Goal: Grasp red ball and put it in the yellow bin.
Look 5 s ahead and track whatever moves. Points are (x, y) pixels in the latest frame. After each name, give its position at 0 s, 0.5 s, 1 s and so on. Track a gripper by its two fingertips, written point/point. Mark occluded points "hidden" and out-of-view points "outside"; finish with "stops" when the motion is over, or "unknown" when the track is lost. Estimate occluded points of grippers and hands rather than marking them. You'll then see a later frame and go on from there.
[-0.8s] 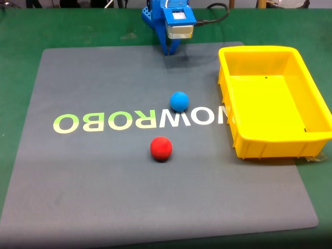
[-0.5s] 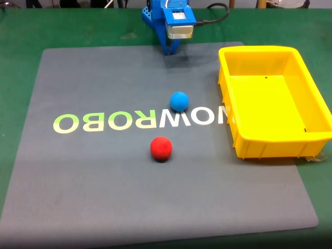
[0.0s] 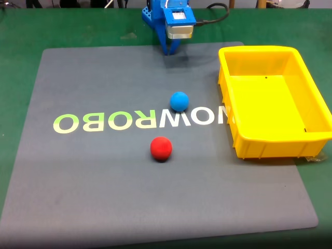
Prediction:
red ball: (161, 148) (161, 148) (161, 148) (161, 148) (161, 148) (161, 148) (159, 148) (150, 150) (198, 95) (285, 57) (290, 54)
blue robot gripper: (166, 54)/(171, 54) (158, 62)/(182, 61) (150, 70)/(192, 69) (140, 111)/(184, 109) (139, 139)/(182, 137) (141, 147)/(177, 145) (143, 155)/(171, 155) (142, 156)/(159, 156) (185, 100)/(213, 96) (275, 67)/(295, 53) (279, 64)/(302, 50)

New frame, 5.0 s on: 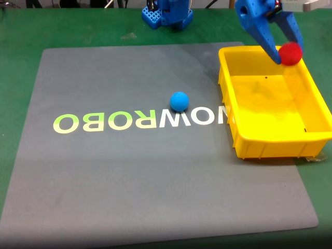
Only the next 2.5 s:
red ball: (290, 54) (284, 87) (282, 84) stops
blue robot gripper: (279, 64)/(302, 50) (268, 56)/(306, 38) (177, 54)/(192, 53) (170, 55)/(177, 55) (169, 55)/(174, 55) (169, 55)/(174, 54)

